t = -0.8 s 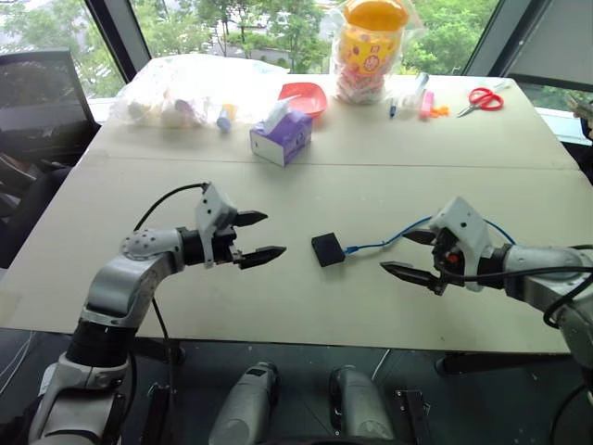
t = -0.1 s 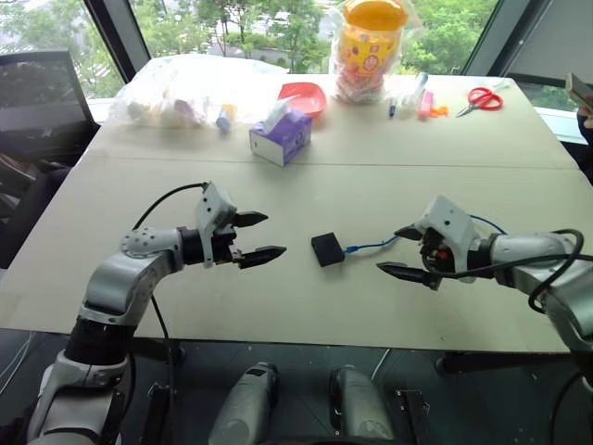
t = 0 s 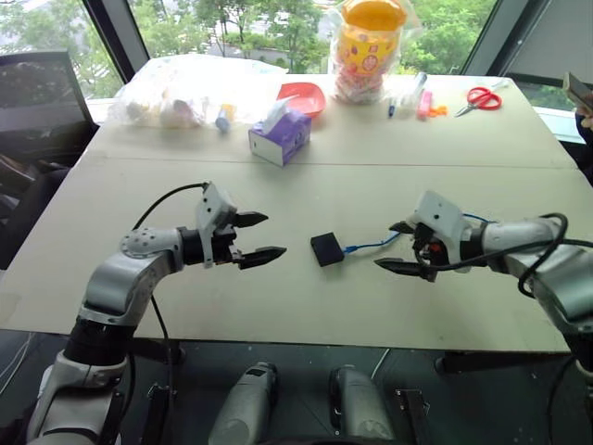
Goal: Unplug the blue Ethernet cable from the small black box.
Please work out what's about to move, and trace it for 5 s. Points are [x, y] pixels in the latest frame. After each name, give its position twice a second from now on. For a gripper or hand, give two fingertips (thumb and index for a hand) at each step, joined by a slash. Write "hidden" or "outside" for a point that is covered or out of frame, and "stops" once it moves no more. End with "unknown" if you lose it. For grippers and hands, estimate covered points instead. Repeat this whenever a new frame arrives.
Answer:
small black box: [327, 249] [325, 248] [315, 226] [305, 203] [294, 194] [289, 203] [283, 211] [285, 218] [287, 223] [287, 227] [287, 230]
blue Ethernet cable: [445, 218] [445, 218] [440, 221] [436, 225] [432, 228] [429, 227] [426, 225] stops
smartphone: [581, 93] [575, 97] [574, 98] [572, 98] [572, 99] [572, 100] [572, 101] stops
left gripper: [269, 217]/[286, 249] [267, 217]/[285, 250] [270, 203]/[289, 233] [273, 189]/[292, 216] [280, 182]/[299, 206] [284, 191]/[293, 211] [287, 199]/[287, 216] [290, 206]/[288, 221] [293, 211]/[290, 227] [294, 215]/[291, 230] [294, 217]/[291, 232]
right gripper: [388, 228]/[373, 261] [355, 228]/[354, 262] [341, 214]/[341, 238] [328, 200]/[328, 215] [316, 196]/[317, 207] [309, 205]/[306, 226] [303, 215]/[295, 246] [299, 224]/[292, 246] [302, 231]/[298, 244] [307, 234]/[303, 247] [306, 231]/[304, 257]
human hand: [589, 96]/[576, 110] [579, 100]/[567, 111] [578, 94]/[564, 111] [576, 88]/[561, 111] [577, 86]/[561, 111] [575, 89]/[561, 112] [574, 92]/[561, 112] [571, 94]/[559, 112] stops

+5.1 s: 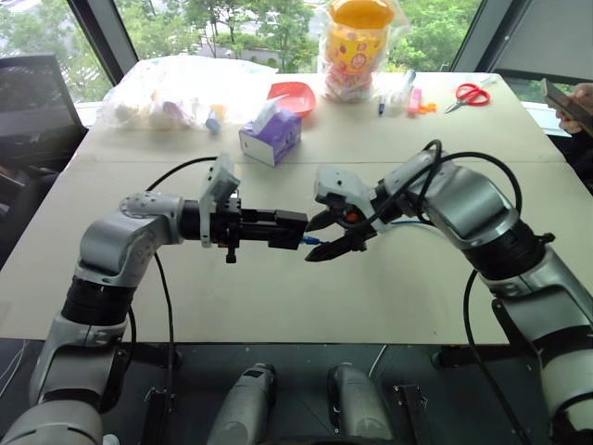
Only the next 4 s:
small black box: [287, 230] [287, 232] [288, 232] [288, 233] [289, 233] [289, 234] [296, 224] [302, 215] [308, 206]
blue Ethernet cable: [423, 223] [423, 223] [423, 223] [423, 223] [422, 224] [422, 224] [435, 219] [448, 213] [459, 209]
left gripper: [294, 218]/[291, 233] [294, 220]/[291, 235] [294, 221]/[291, 235] [295, 222]/[292, 235] [295, 222]/[292, 237] [296, 222]/[293, 237] [302, 214]/[300, 229] [307, 205]/[307, 220] [313, 197]/[313, 212]
right gripper: [306, 230]/[305, 260] [307, 236]/[303, 249] [304, 234]/[303, 255] [302, 235]/[303, 260] [302, 239]/[301, 255] [301, 242]/[299, 251] [335, 217]/[332, 224] [368, 192]/[364, 197] [387, 193]/[382, 197]

